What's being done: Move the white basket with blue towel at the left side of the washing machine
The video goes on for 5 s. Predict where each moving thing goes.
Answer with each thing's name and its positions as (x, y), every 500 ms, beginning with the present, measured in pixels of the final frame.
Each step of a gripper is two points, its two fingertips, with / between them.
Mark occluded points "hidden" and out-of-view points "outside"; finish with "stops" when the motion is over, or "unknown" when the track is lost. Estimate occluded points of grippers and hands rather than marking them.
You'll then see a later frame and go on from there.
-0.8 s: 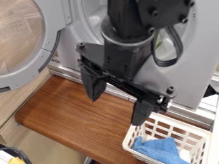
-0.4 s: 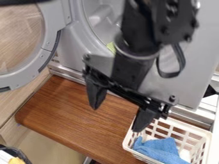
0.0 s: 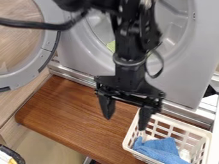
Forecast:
white plastic basket: (169, 143) (169, 143) (169, 143) (169, 144) (168, 143) (163, 139) (135, 128) (97, 117) (82, 111) (76, 113) (74, 114)
blue towel: (160, 152) (160, 152) (160, 152) (159, 153) (156, 152) (151, 147) (125, 138) (93, 125) (80, 119) (74, 122) (70, 123)
black robot gripper: (108, 119)/(142, 130) (111, 125)/(141, 137) (114, 132)/(141, 144) (119, 138)/(136, 147) (123, 139)/(132, 144) (121, 132)/(128, 136) (93, 121)/(100, 126) (57, 113)/(65, 118) (46, 110)/(54, 115) (41, 114)/(48, 119) (33, 109)/(51, 116)

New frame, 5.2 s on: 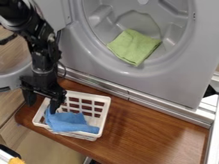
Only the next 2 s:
black robot gripper: (30, 106)/(52, 114) (40, 98)/(65, 107) (49, 89)/(76, 98) (71, 86)/(97, 94) (100, 92)/(128, 102)

